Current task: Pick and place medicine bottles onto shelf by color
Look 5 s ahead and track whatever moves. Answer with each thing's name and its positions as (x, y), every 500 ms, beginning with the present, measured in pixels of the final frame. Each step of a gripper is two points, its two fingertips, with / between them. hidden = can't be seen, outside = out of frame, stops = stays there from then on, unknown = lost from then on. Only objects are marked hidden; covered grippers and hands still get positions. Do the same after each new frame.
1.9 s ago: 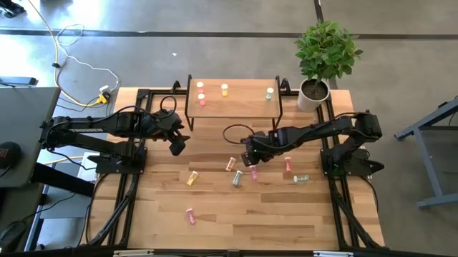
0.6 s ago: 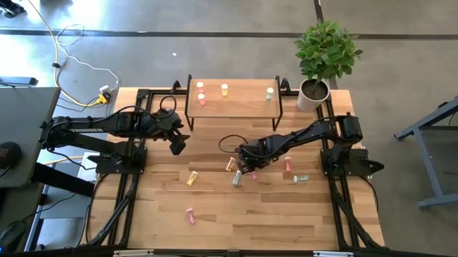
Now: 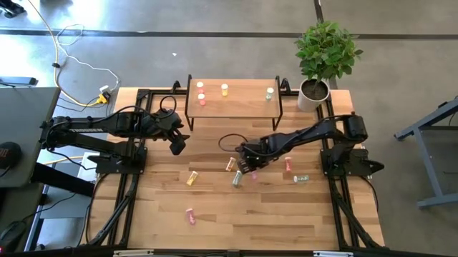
pink medicine bottle: (253, 172) (248, 157) (250, 133) (251, 108) (249, 95) (247, 93) (247, 93) (248, 93) (249, 93) hidden hidden
robot's left gripper: (184, 126)/(189, 136) (184, 126)/(190, 136) (185, 126)/(191, 136) (185, 114)/(192, 124) (184, 107)/(192, 117) stops
robot's right gripper: (249, 168)/(253, 166) (240, 148)/(244, 146) (237, 119)/(241, 117) (247, 97)/(252, 96) (245, 89)/(250, 88) (244, 90)/(248, 88) (244, 89)/(248, 87) (244, 89)/(250, 86) (244, 88)/(250, 86) (243, 87)/(249, 84) (245, 83)/(251, 80)

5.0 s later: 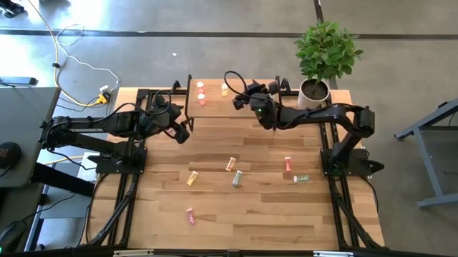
yellow medicine bottle: (192, 178) (192, 178) (192, 178) (192, 178) (192, 178) (192, 178) hidden hidden (202, 161) (200, 139) (207, 130)
robot's left gripper: (184, 107)/(192, 118) (182, 124)/(188, 134) (179, 146)/(184, 155) (180, 161)/(187, 170) (181, 172)/(189, 180) (184, 176)/(193, 183) (188, 179)/(194, 184) (191, 182)/(194, 185) (200, 164)/(202, 167) (199, 139)/(202, 143) (208, 130)/(210, 135)
robot's right gripper: (245, 83)/(251, 80) (247, 87)/(254, 83) (247, 96)/(254, 93) (236, 100)/(242, 96) (228, 117)/(231, 111) (231, 114)/(234, 108) (232, 115)/(235, 108) (233, 113)/(236, 106) (233, 122)/(234, 114) (226, 109)/(227, 98) (217, 112)/(219, 103)

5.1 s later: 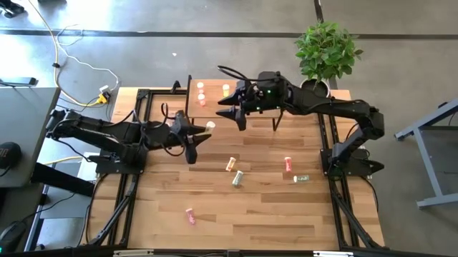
yellow medicine bottle: (208, 129) (211, 121) (212, 119) (212, 119) (214, 118) (214, 118) (215, 117) (216, 114) (222, 103) (232, 86) (233, 87)
robot's left gripper: (210, 130)/(211, 134) (213, 123)/(214, 128) (214, 121)/(215, 125) (214, 120)/(215, 125) (217, 121)/(218, 126) (216, 119)/(217, 124) (215, 118)/(217, 122) (215, 116)/(217, 124) (207, 109)/(212, 122) (200, 116)/(202, 127) (189, 117)/(192, 127)
robot's right gripper: (217, 113)/(218, 104) (215, 115)/(216, 106) (212, 120)/(213, 109) (211, 120)/(212, 111) (212, 120)/(212, 112) (212, 118)/(213, 110) (213, 117)/(214, 112) (213, 117)/(214, 112) (220, 103)/(222, 98) (230, 84)/(233, 80) (232, 87)/(234, 83)

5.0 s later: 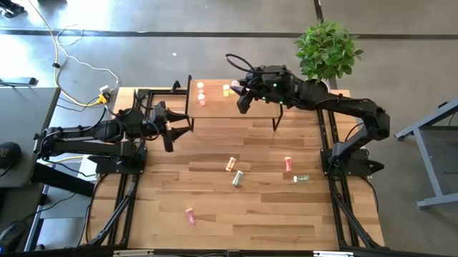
yellow medicine bottle: (233, 87) (226, 98) (224, 102) stops
robot's right gripper: (232, 87)/(234, 83) (223, 99)/(225, 95) (221, 103)/(223, 99) (222, 101)/(225, 97) (222, 103)/(225, 99) (222, 103)/(225, 98) (222, 103)/(225, 98) (222, 103)/(225, 97) (222, 101)/(226, 94) (223, 97)/(227, 91) (232, 117)/(237, 111)

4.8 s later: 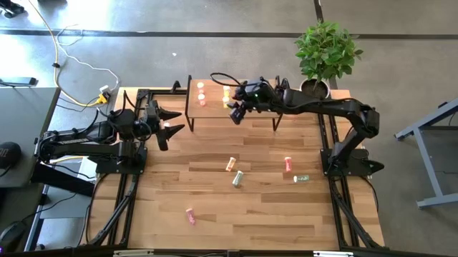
robot's right gripper: (227, 105)/(232, 99) (243, 135)/(248, 130) (266, 153)/(271, 146) (287, 161)/(291, 153) (304, 172)/(307, 164) (303, 172)/(305, 164) (296, 178)/(297, 170) (296, 183)/(296, 174) stops

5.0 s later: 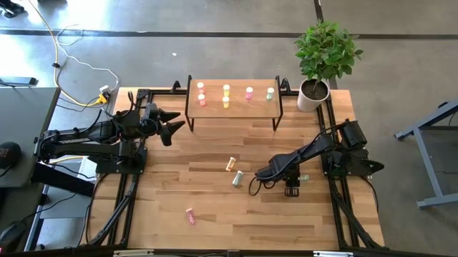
green medicine bottle: (301, 178) hidden hidden hidden (272, 123) (285, 101) (271, 106) stops
robot's right gripper: (297, 182)/(297, 177) (298, 181)/(298, 176) (287, 182)/(288, 177) (262, 156)/(265, 152) (265, 119)/(269, 116) (281, 96)/(286, 95) (268, 105)/(271, 102) stops

